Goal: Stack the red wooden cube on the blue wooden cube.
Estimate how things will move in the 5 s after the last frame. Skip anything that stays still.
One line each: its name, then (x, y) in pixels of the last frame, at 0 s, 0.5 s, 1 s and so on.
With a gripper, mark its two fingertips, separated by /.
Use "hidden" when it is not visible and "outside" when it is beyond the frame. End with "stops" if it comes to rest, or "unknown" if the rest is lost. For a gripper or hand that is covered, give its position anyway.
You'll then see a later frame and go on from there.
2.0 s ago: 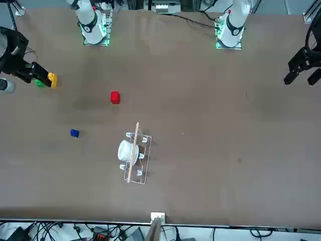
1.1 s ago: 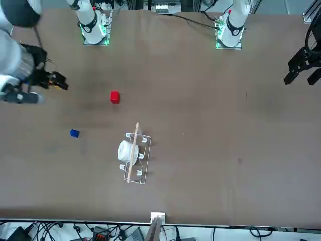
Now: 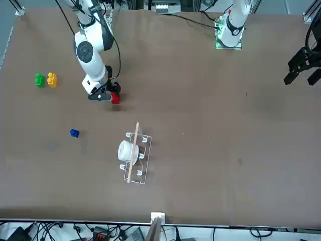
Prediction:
red wooden cube: (115, 97) (115, 97) (115, 97) (115, 97) (115, 98) (94, 107) (72, 118) (65, 124) (66, 126) (68, 127) (68, 128)
left gripper: (119, 95)/(105, 95) (122, 96)/(109, 96) (123, 98)/(109, 98) (121, 98)/(110, 98) (121, 99)/(110, 99) (100, 107)/(88, 107) (79, 118)/(66, 118) (72, 125)/(59, 124) (73, 127)/(60, 126) (74, 128)/(62, 127) (75, 129)/(62, 128)

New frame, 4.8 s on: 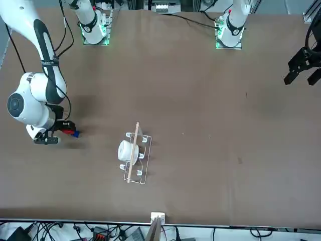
left gripper: (75, 129)/(62, 128) (75, 130)/(63, 129) (76, 130)/(63, 129) (76, 130)/(63, 129) (76, 130)/(63, 129) (76, 131)/(63, 130) (76, 131)/(61, 131) (70, 130)/(54, 131) (55, 120)/(37, 120) (46, 107)/(26, 108) (37, 95)/(15, 96)

